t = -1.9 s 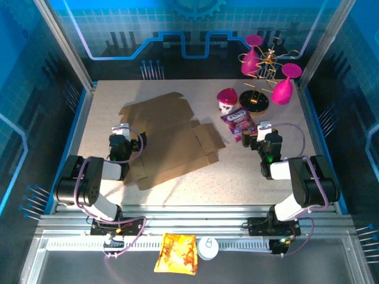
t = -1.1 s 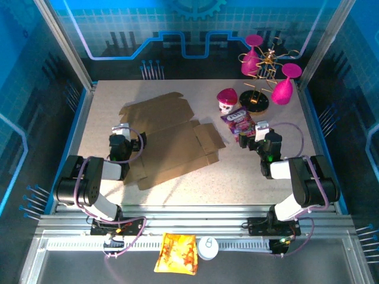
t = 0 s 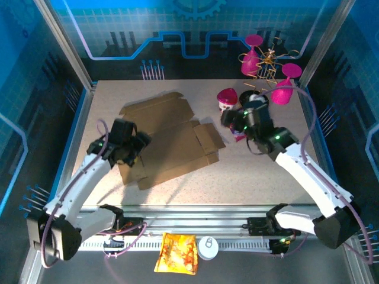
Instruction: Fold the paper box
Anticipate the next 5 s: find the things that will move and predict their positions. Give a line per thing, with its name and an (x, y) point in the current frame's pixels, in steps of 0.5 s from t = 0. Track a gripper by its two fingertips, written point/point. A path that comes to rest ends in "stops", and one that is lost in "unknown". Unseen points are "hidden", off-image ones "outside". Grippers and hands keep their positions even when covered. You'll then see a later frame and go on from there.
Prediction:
brown cardboard box: (168, 140) (168, 140) (167, 139) (166, 138) (166, 135) (167, 131) (167, 127) (168, 117) (168, 102) (175, 92) (176, 91)
robot's left gripper: (137, 156)/(148, 142) (146, 161)/(148, 157) (143, 161)/(144, 160) (144, 162)/(145, 161) (153, 152)/(159, 140) (165, 161)/(167, 144) (164, 162)/(165, 149) (159, 143)/(159, 143) (158, 101)/(158, 101) (167, 88)/(167, 87) (164, 82)/(164, 82)
robot's right gripper: (228, 115)/(249, 120) (220, 151)/(230, 156) (217, 144)/(221, 152) (217, 143)/(217, 145) (214, 126)/(214, 126) (215, 128)/(215, 128) (218, 130)/(218, 130) (219, 124)/(218, 135) (226, 110)/(227, 125) (190, 92)/(191, 103) (181, 86)/(180, 94)

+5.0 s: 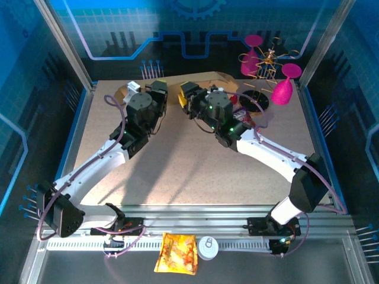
brown cardboard box: (176, 91) (178, 91) (178, 92) (178, 90) (182, 86) (193, 86) (193, 87) (189, 88) (185, 89) (181, 88) (176, 86)
white cup with pink lid: (227, 101) (227, 101) (227, 102) (227, 102) (227, 101) (226, 110) (221, 114) (217, 115) (212, 116) stops
robot's left gripper: (164, 82)/(164, 82) (163, 83)/(163, 83) (163, 85)/(163, 85) (163, 85)/(163, 85) (162, 90)/(162, 82) (112, 83)/(121, 71) (113, 85)/(126, 75) (108, 84)/(122, 74) (108, 86)/(123, 76) (100, 85)/(115, 74) (77, 81)/(94, 69)
robot's right gripper: (181, 86)/(180, 94) (184, 88)/(182, 98) (176, 81)/(175, 88) (176, 78)/(175, 82) (175, 78)/(175, 78) (194, 69)/(194, 70) (191, 70)/(191, 70) (182, 74)/(182, 75) (180, 71)/(180, 71) (177, 64)/(177, 64) (168, 71)/(168, 72)

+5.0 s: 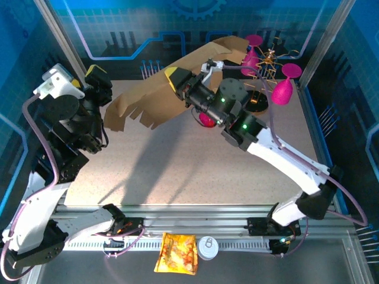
brown cardboard box: (176, 86) (195, 108) (192, 128) (184, 127) (185, 128) (186, 128) stops
robot's left gripper: (77, 81)/(94, 68) (72, 78)/(91, 66) (102, 83)/(119, 77) (121, 95)/(131, 84) (141, 96)/(148, 84) (148, 97)/(154, 86) (150, 97)/(152, 92) (122, 118)/(130, 108) (132, 145)/(132, 142) (148, 135)/(148, 132) (152, 136)/(153, 132)
robot's right gripper: (168, 72)/(168, 72) (190, 86)/(190, 86) (187, 90)/(187, 90) (184, 91)/(184, 91) (186, 91)/(186, 91) (185, 90)/(185, 90) (184, 89)/(184, 90) (189, 91)/(189, 92) (189, 91)/(189, 91) (191, 89)/(191, 90) (191, 87)/(191, 88)

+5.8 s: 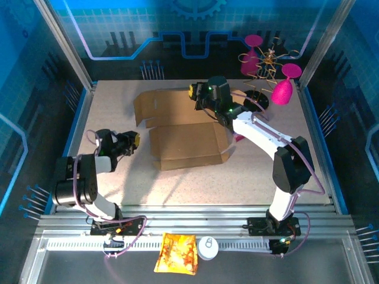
brown cardboard box: (187, 125) (187, 126) (192, 129) (194, 127) (191, 129) (189, 131) (186, 134) (185, 135) (187, 134) (190, 134) (193, 135)
robot's left gripper: (139, 138)/(139, 134) (151, 128)/(150, 125) (155, 135)/(156, 130) (155, 139)/(160, 132) (146, 147)/(154, 137) (128, 144)/(134, 135) (125, 139)/(131, 130) (127, 141)/(131, 136) (128, 137)/(134, 134) (137, 132)/(145, 131) (145, 132)/(153, 133)
robot's right gripper: (191, 88)/(190, 89) (189, 89)/(189, 89) (189, 87)/(189, 87) (190, 85)/(190, 85) (190, 86)/(190, 86) (187, 92)/(187, 93) (181, 103)/(181, 103) (181, 108)/(181, 109) (181, 107)/(181, 107) stops

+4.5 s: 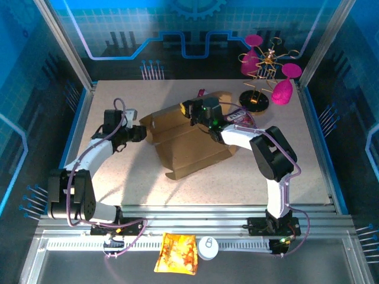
robot's left gripper: (137, 131)/(145, 131) (145, 132)/(153, 133) (150, 131)/(158, 132) (150, 130)/(159, 131) (151, 130)/(161, 130) (151, 128)/(160, 128) (152, 130)/(161, 129) (151, 134)/(159, 133) (152, 132)/(160, 131) (156, 129)/(159, 128) (155, 129)/(159, 127)

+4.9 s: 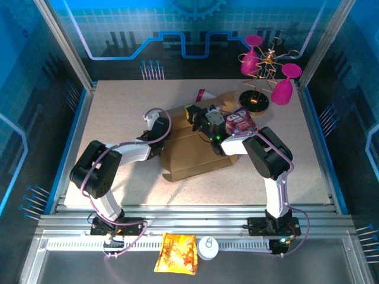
brown cardboard box: (195, 137) (197, 134) (196, 133) (192, 135) (190, 140) (190, 140) (191, 140) (193, 135) (194, 130) stops
robot's left gripper: (155, 129)/(158, 128) (157, 126)/(160, 125) (158, 125)/(158, 125) (152, 128)/(152, 128) (150, 125)/(150, 125) (151, 121)/(152, 121) (153, 121)/(154, 120) (154, 118)/(154, 118) (151, 113)/(152, 113) stops
robot's right gripper: (186, 108)/(186, 108) (188, 106)/(188, 106) (188, 105)/(187, 106) (205, 91)/(204, 103) (238, 84)/(242, 94) (223, 92)/(229, 101) (217, 96)/(223, 103) (218, 92)/(222, 99) (233, 98)/(239, 104) (225, 111)/(232, 115) (227, 111)/(236, 116)

